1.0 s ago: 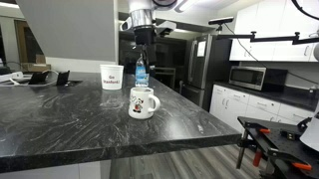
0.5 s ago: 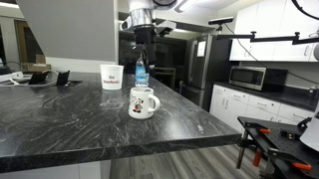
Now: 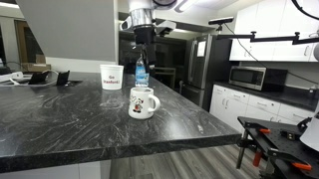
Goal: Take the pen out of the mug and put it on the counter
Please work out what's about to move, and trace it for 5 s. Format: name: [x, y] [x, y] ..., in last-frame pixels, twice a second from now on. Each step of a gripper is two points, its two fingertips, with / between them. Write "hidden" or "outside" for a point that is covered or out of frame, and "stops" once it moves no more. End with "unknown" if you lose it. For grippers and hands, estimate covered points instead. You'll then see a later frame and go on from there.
gripper: [147, 73]/[152, 76] [148, 73]/[152, 76] [150, 74]/[147, 75] [152, 80]/[145, 80] [147, 83]/[139, 84] [143, 89]/[136, 90] [142, 90]/[136, 90] [143, 90]/[137, 90] [144, 94]/[139, 95] [145, 98]/[141, 98] [143, 95]/[141, 96]

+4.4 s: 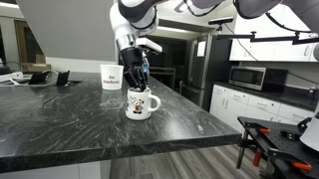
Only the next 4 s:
grey marker pen with red cap: [140, 99] [140, 94] [140, 89] [142, 86] [152, 84] [163, 81] [171, 84] [167, 92] [162, 103]
gripper: [145, 97]/[141, 98] [144, 97]/[141, 98] [143, 86]/[140, 87] [147, 87]/[144, 88] [157, 86]/[155, 86] [169, 80]/[167, 81] [176, 85]/[173, 85] [173, 93]/[170, 94] [166, 96]/[159, 98]

